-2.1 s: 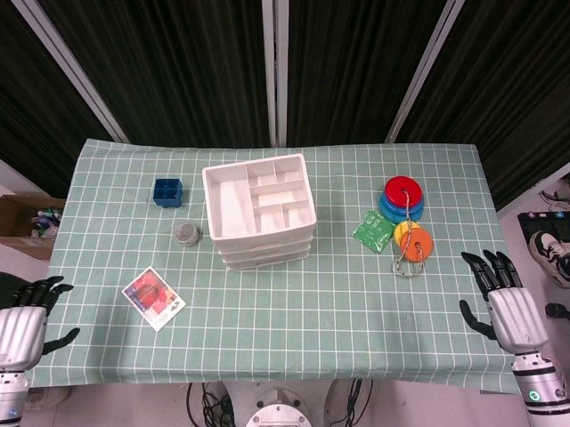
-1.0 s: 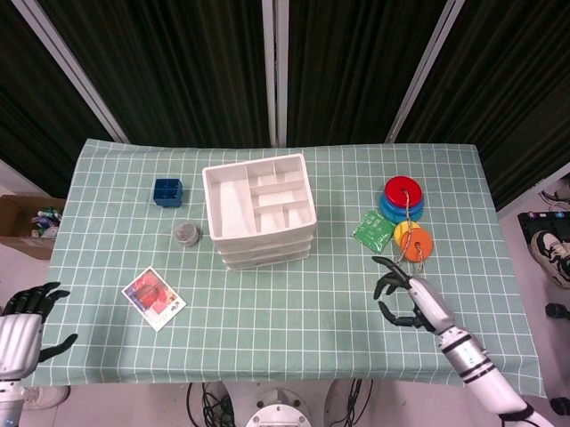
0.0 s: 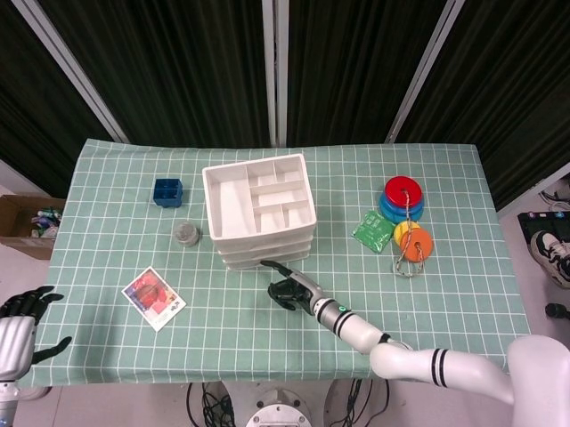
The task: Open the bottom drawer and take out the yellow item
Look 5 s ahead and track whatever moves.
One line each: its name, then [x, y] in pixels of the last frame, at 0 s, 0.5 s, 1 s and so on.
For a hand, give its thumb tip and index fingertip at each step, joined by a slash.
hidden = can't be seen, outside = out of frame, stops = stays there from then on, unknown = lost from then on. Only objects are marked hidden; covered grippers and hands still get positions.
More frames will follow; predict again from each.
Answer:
clear plastic drawer: [265, 244] [265, 244] [264, 243] [263, 243] [263, 246] [263, 246] [262, 244] [261, 242] [262, 252] [266, 273] [267, 281]
right hand: [273, 294]/[261, 262] [266, 294]/[258, 263] [265, 293]/[256, 262] [263, 295]/[252, 264] [266, 303]/[253, 270] [279, 303]/[264, 266] [292, 292]/[275, 256] [291, 286]/[274, 255] [292, 288]/[276, 266] [296, 303]/[279, 290] [299, 314]/[281, 290]

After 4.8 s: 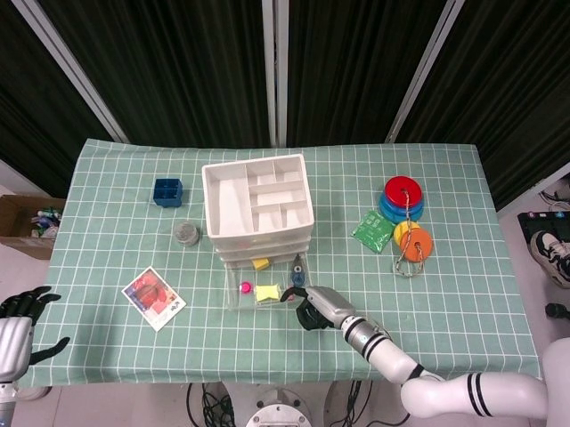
small yellow packet: [267, 293] [267, 294] [267, 294] [267, 294] [267, 294] [265, 293] [259, 286] [254, 285] [250, 284] [249, 284] [245, 286]
left hand: [69, 338]/[61, 296] [67, 340]/[58, 298] [63, 343]/[53, 301] stops
right hand: [298, 312]/[281, 301] [301, 316]/[282, 275] [276, 293]/[256, 270] [256, 288]/[240, 278] [258, 289]/[240, 277] [259, 290]/[241, 274] [255, 286]/[236, 270] [251, 286]/[234, 269] [249, 286]/[234, 270] [248, 286]/[234, 270] [245, 287]/[230, 271]

